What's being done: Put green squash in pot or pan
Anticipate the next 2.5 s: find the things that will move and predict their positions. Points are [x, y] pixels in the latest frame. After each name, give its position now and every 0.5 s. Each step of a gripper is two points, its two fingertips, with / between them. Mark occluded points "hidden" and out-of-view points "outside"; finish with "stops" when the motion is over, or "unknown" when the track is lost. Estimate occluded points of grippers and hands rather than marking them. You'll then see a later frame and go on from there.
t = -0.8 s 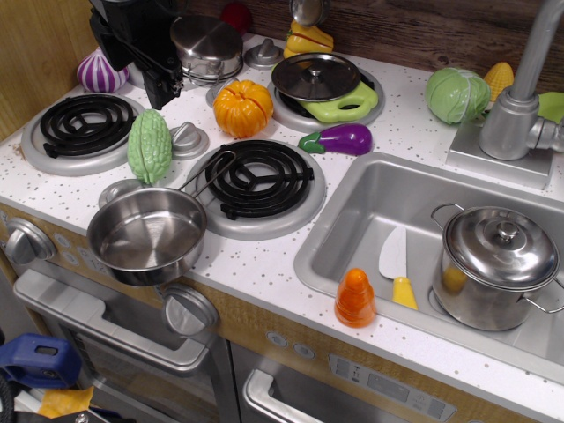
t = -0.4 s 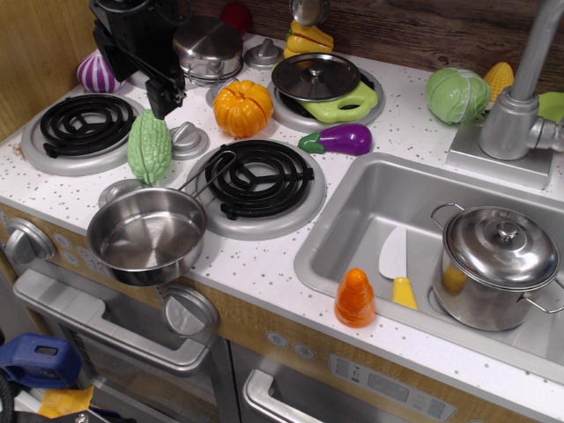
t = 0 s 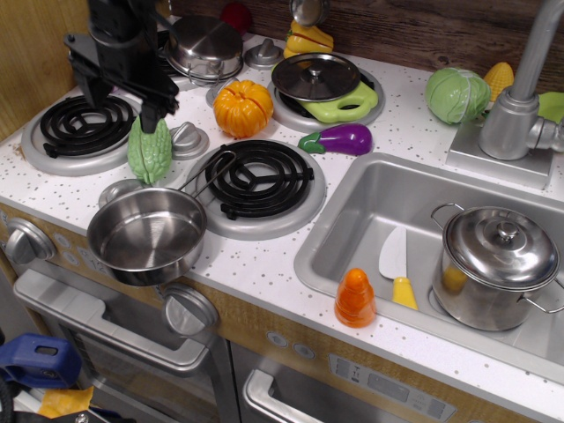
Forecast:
green squash: [150, 146] [148, 143] [146, 138] [141, 130] [124, 108] [144, 131]
black robot gripper: [94, 107]/[148, 132] [105, 122]/[158, 144] [112, 130]/[162, 148] [114, 133]/[162, 148] [97, 115]/[146, 133] [109, 137]/[167, 160]

